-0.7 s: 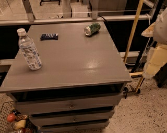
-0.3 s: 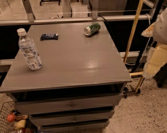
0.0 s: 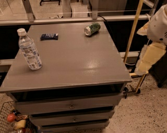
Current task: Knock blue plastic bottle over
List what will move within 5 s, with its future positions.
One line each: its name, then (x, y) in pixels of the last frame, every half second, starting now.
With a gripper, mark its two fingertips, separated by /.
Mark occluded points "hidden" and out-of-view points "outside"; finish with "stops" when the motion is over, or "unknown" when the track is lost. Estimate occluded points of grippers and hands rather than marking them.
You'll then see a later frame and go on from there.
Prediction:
robot gripper with yellow fingers: (138, 73)/(138, 33) (110, 66)/(107, 28) (79, 67)/(78, 28) (78, 67)/(77, 29) (72, 65)/(72, 30) (64, 62)/(65, 33) (56, 62)/(57, 33) (46, 61)/(45, 31) (38, 60)/(36, 31) (33, 59)/(29, 32) (29, 55)/(27, 35)

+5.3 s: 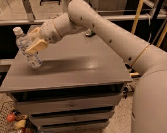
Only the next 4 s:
clear plastic water bottle with blue label: (28, 49) (30, 48) (35, 49) (42, 51) (48, 55) (48, 58) (47, 59) (47, 59) (46, 58)
robot gripper with yellow fingers: (27, 52)/(26, 38) (29, 52)/(28, 38) (33, 52)/(31, 40) (41, 55)/(39, 44) (46, 61)/(44, 49) (45, 65)/(44, 53) (45, 66)/(43, 54) (45, 67)/(43, 53) (45, 69)/(43, 49)

